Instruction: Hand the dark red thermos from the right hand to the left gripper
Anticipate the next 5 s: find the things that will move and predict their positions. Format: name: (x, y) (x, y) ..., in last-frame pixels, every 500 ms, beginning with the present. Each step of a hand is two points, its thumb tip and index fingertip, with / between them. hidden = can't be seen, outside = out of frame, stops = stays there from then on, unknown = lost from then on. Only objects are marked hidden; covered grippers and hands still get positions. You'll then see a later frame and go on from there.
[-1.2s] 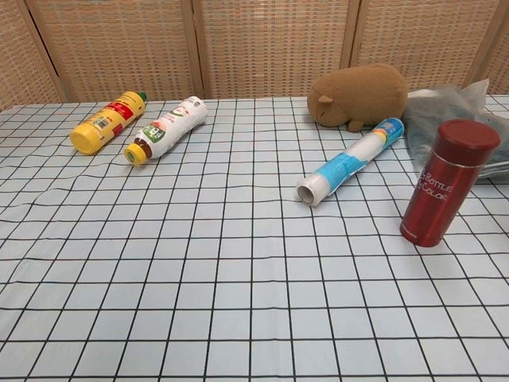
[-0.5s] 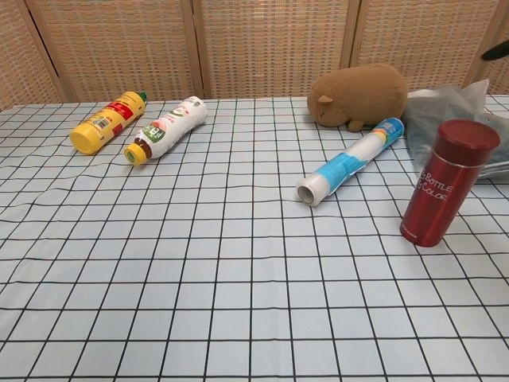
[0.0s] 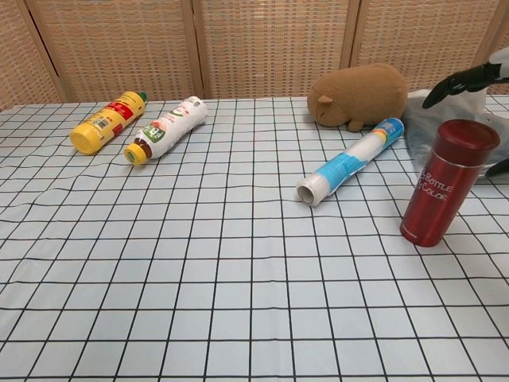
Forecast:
dark red thermos: (446, 183) (446, 183) (445, 180) (419, 139) (356, 87) (290, 79) (264, 87) (267, 88) (265, 89) (247, 88) (208, 84)
left robot hand: outside outside outside outside (87, 162)/(115, 56) (213, 152)/(225, 67) (270, 150)/(273, 88) (299, 143)/(302, 109) (301, 128)/(296, 107) (284, 127)/(279, 106) (247, 123)/(243, 101)
right robot hand: (485, 174)/(423, 107) (464, 188)/(420, 148) (445, 171)/(429, 152) (417, 128)/(400, 109) (347, 73)/(333, 54) (273, 64)/(261, 45) (242, 73)/(232, 54) (241, 69)/(231, 51) (246, 51)/(235, 36) (266, 10)/(254, 0) outside

